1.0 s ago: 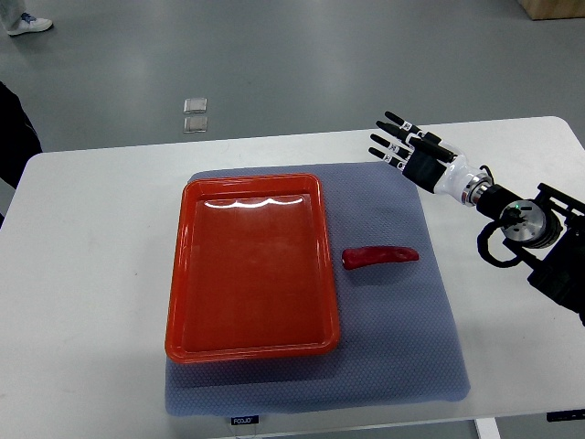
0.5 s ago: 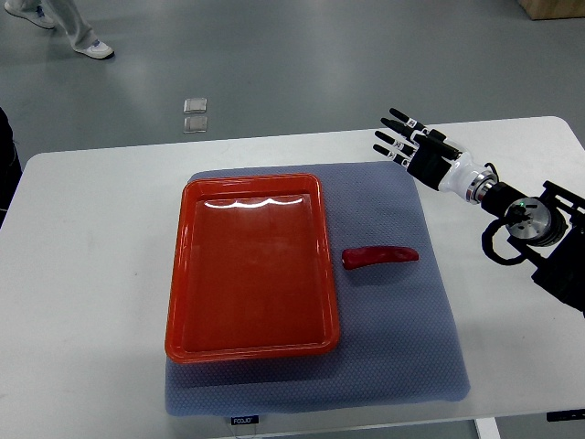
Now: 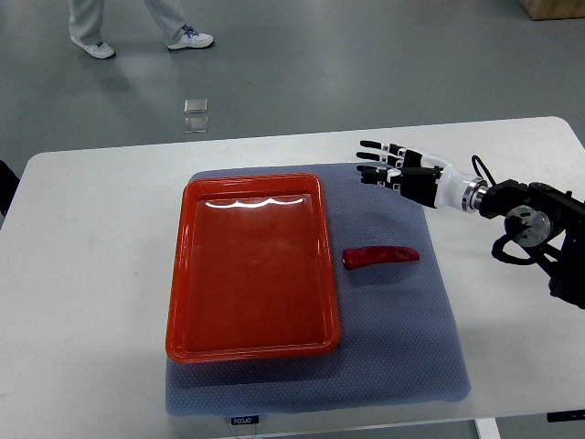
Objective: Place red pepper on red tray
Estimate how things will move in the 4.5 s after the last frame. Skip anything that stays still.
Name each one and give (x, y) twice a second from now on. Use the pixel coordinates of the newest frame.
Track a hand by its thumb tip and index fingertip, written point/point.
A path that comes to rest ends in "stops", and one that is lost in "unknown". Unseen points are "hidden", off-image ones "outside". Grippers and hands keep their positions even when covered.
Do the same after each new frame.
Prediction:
red pepper: (379, 257) (379, 257) (379, 257) (379, 257) (371, 240) (357, 212) (324, 210) (259, 248) (258, 256) (258, 260)
black and white robot hand: (377, 174)/(361, 144) (390, 234)/(363, 183) (402, 259)/(366, 208) (392, 268)/(362, 225) (381, 253)/(355, 218) (368, 223)/(346, 195) (335, 218)/(315, 196) (271, 252)/(250, 234) (294, 194)/(287, 157) (348, 159)/(335, 125)

